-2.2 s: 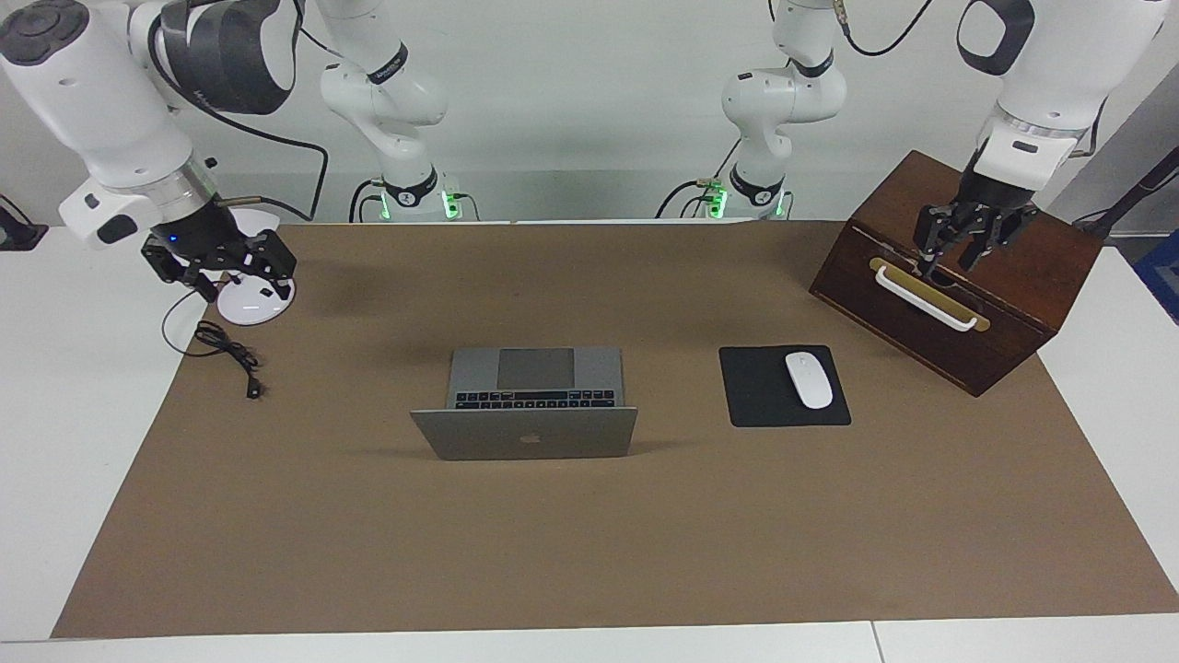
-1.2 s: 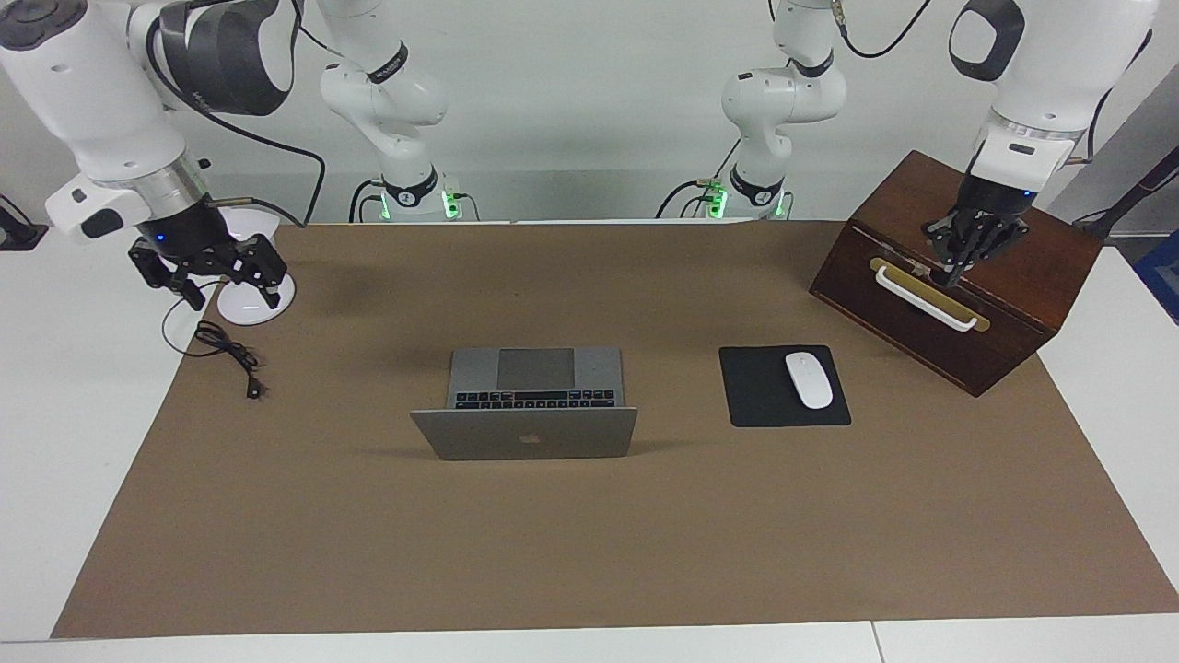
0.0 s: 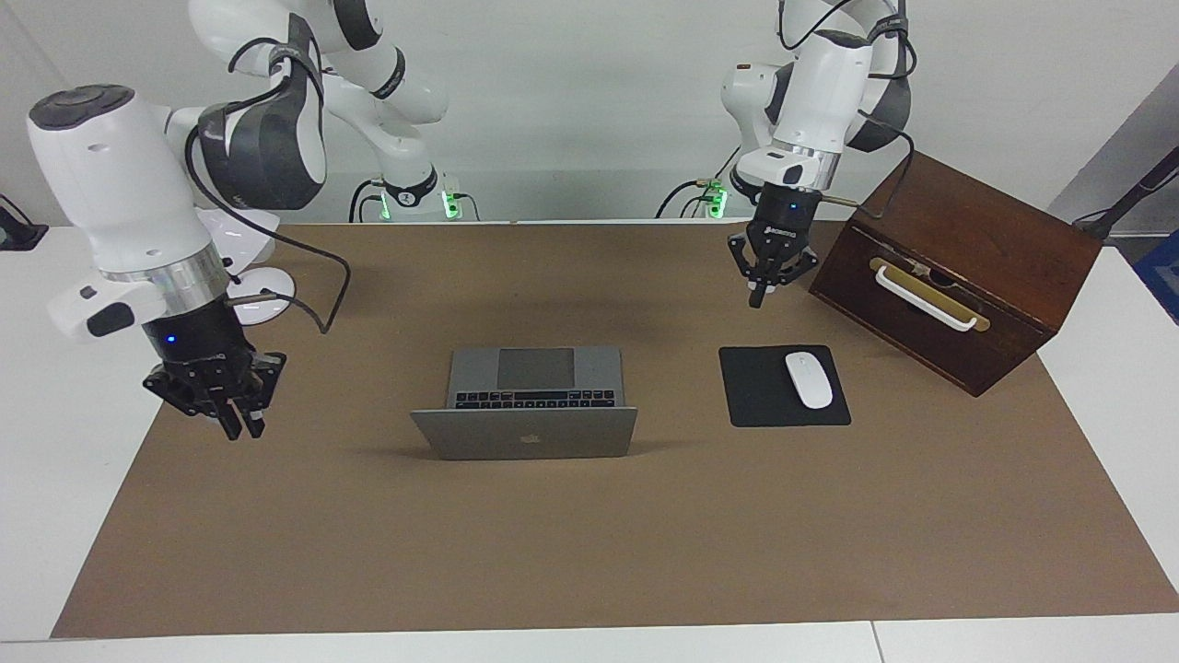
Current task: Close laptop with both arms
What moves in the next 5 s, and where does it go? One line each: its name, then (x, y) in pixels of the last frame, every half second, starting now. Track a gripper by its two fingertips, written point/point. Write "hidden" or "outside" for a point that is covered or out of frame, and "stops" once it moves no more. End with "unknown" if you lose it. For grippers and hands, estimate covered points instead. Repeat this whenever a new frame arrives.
robot's left gripper: (757, 306)/(758, 306) (684, 302)/(685, 302) (633, 332)/(633, 332) (618, 348)/(618, 348) (610, 356)/(610, 356) stops
robot's right gripper: (234, 435)/(257, 433) (309, 493)/(309, 493) (463, 513)/(464, 513) (506, 499)/(506, 499) (523, 467)/(523, 467) (511, 434)/(511, 434) (511, 407)/(511, 407) (519, 385)/(520, 385) (521, 379)/(521, 379) (525, 388)/(525, 388) (524, 390)/(525, 390)

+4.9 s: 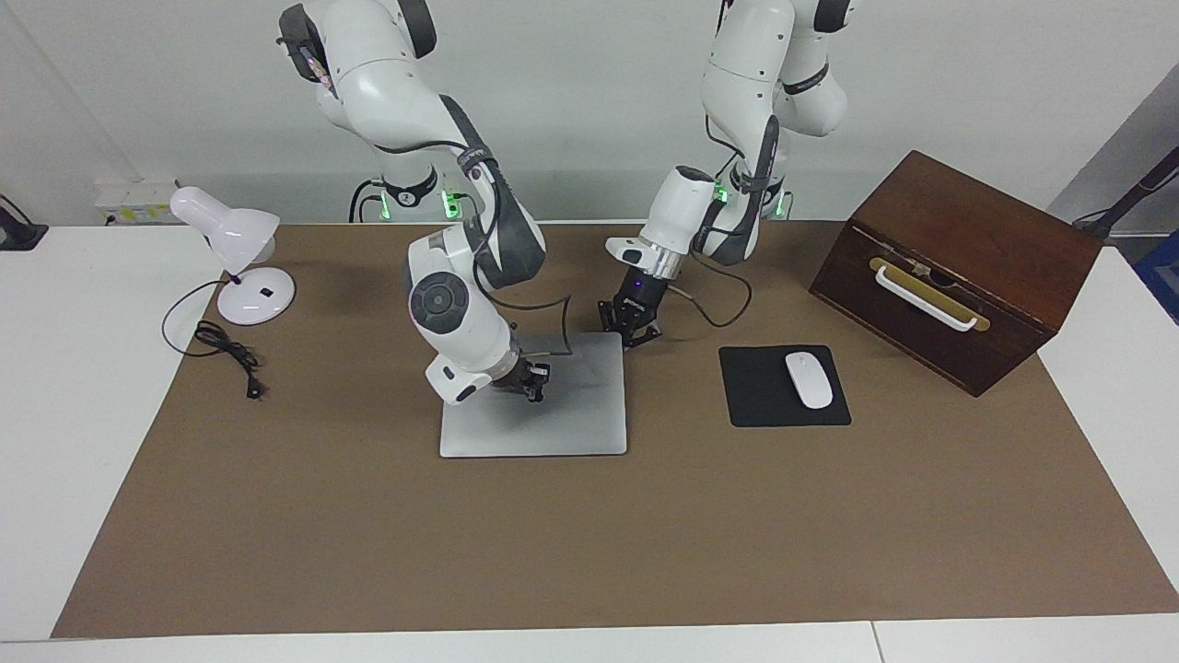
robot's left gripper: (611, 362)/(611, 362) (611, 362)/(611, 362) (611, 362)/(611, 362) (616, 363)/(616, 363) (664, 334)/(665, 334) (735, 278)/(735, 278) (782, 254)/(828, 265) (883, 239)/(942, 242) (935, 218)/(991, 214) stops
robot's right gripper: (524, 391)/(525, 391) (521, 389)/(521, 389) (463, 406)/(468, 406) (294, 394)/(354, 391) (222, 311)/(296, 312) (205, 277)/(279, 280) (230, 260)/(299, 263) (245, 258)/(311, 261) stops

